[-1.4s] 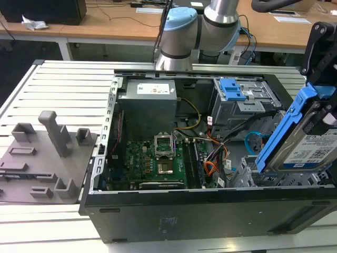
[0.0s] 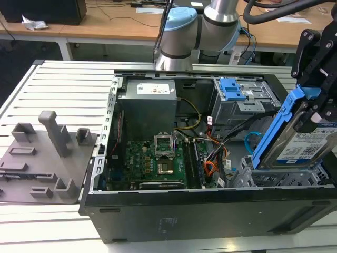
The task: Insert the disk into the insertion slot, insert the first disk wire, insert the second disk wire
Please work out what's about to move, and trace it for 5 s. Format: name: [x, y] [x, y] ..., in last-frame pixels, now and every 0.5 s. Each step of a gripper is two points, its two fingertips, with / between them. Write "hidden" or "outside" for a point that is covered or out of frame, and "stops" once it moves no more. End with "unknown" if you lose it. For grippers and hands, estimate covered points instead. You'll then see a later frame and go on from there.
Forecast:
hard drive in blue caddy: [308, 130] [305, 129] [302, 130] [300, 131] [297, 134] [294, 137] [292, 140] [290, 141] [289, 143] [284, 149] [278, 159]
gripper: [295, 112]/[305, 125] [292, 111]/[301, 124] [289, 112]/[298, 124] [287, 113]/[295, 126] [284, 117]/[292, 129] [281, 121]/[289, 133] [280, 123]/[287, 135] [279, 125]/[286, 137] [278, 126]/[285, 138] [276, 128]/[283, 140] [274, 131]/[281, 143]

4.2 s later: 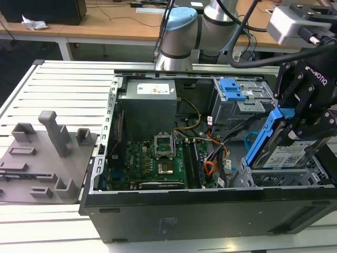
hard drive in blue caddy: [288, 144] [282, 153] [276, 162] [269, 172] [264, 179] stops
gripper: [277, 127]/[284, 139] [276, 129]/[283, 141] [274, 132]/[281, 144] [273, 130]/[282, 145] [273, 130]/[282, 145] [276, 137]/[277, 139] [277, 138]/[277, 138] [282, 138]/[282, 138] [285, 138]/[285, 139] [283, 142]/[283, 142] [280, 146]/[280, 146]

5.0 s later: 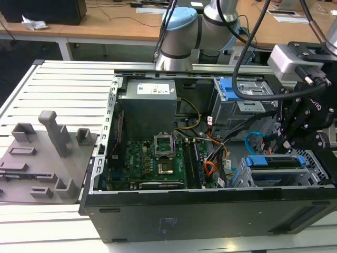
gripper: [280, 146]/[280, 146] [279, 148]/[279, 149] [279, 148]/[279, 149] [279, 148]/[279, 149] [279, 148]/[280, 149] [285, 148]/[286, 148] [286, 147]/[287, 148] [286, 147]/[287, 148] [282, 140]/[291, 154] [277, 130]/[285, 143] [274, 127]/[281, 140]

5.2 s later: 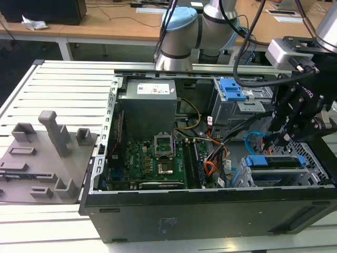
gripper: [273, 128]/[280, 141] [272, 129]/[279, 141] [273, 126]/[280, 138] [272, 125]/[279, 137] [272, 126]/[279, 138] [272, 126]/[279, 138] [273, 129]/[277, 136] [274, 131]/[275, 134] [279, 131]/[280, 134] [279, 132]/[281, 134] [281, 135]/[283, 137]

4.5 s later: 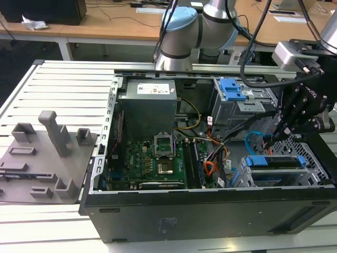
red and orange power cable with black plug: [269, 144] [270, 146] [272, 147] [274, 148] [276, 149] stops
gripper: [279, 132]/[281, 134] [281, 135]/[283, 137] [284, 139]/[285, 142] [286, 143]/[288, 146] [288, 146]/[290, 149] stops

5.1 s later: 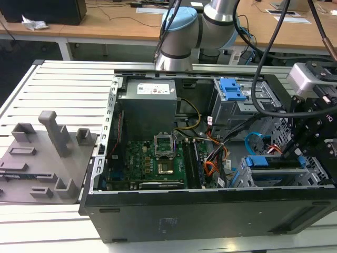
gripper: [289, 149]/[290, 152] [288, 150]/[290, 153] [287, 151]/[289, 153] [290, 146]/[293, 152] [298, 138]/[299, 140] [301, 136]/[301, 136] [300, 136]/[300, 136] [296, 136]/[297, 136] [291, 136]/[291, 136] [289, 136]/[289, 136] [288, 136]/[289, 136]

